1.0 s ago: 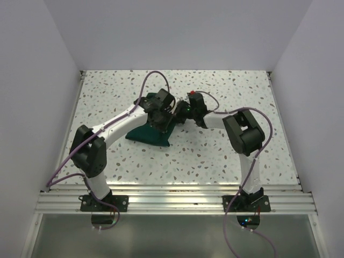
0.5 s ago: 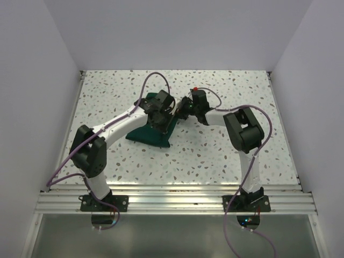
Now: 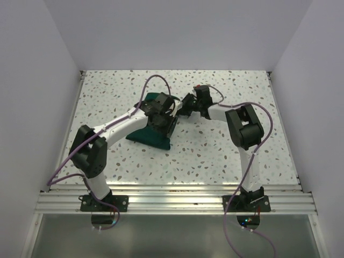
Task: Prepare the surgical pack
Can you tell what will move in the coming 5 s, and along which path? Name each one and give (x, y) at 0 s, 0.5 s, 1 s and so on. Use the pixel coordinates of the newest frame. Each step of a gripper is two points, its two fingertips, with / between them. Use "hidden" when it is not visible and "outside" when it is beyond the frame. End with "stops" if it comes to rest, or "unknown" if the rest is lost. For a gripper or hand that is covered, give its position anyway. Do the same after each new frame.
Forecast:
robot's left gripper: (164, 133)/(170, 136) (160, 116)/(166, 118) (162, 119)/(173, 122) (162, 116)/(175, 120) (165, 115)/(168, 116) (167, 116)/(167, 116) (169, 116)/(169, 116) (166, 113)/(177, 117) (167, 104)/(176, 106) (168, 114)/(176, 116) (165, 118)/(171, 119)
robot's right gripper: (171, 110)/(171, 110) (180, 107)/(180, 107) (177, 102)/(178, 103) (178, 109)/(180, 110) (178, 108)/(178, 108) (175, 109)/(175, 109) (176, 106)/(176, 106) (181, 108)/(182, 109) (175, 123)/(175, 123) (171, 139)/(172, 139) (181, 126)/(181, 126)

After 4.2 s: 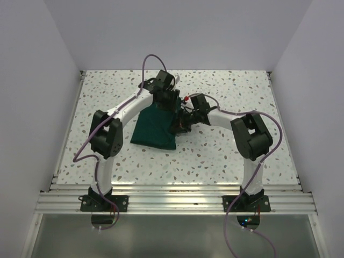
folded dark green surgical drape: (157, 124) (157, 125) (158, 125) (158, 125) (160, 125) (161, 120) (161, 114) stops
robot's left gripper: (168, 110)/(176, 111) (167, 114)/(176, 116) (169, 123)/(172, 124) (178, 142)/(180, 143) (174, 150)/(176, 150) (162, 145)/(164, 145) (152, 140)/(156, 141) (157, 113)/(159, 113) (157, 135)/(159, 134) (153, 124)/(155, 124) (157, 125)/(158, 125)
robot's right gripper: (169, 133)/(169, 133) (174, 139)/(174, 139) (178, 109)/(178, 109) (170, 113)/(170, 113) (177, 113)/(177, 113) (181, 112)/(181, 112) (184, 112)/(184, 112) (175, 102)/(175, 102) (179, 117)/(179, 117) (180, 116)/(180, 116) (181, 120)/(181, 120)

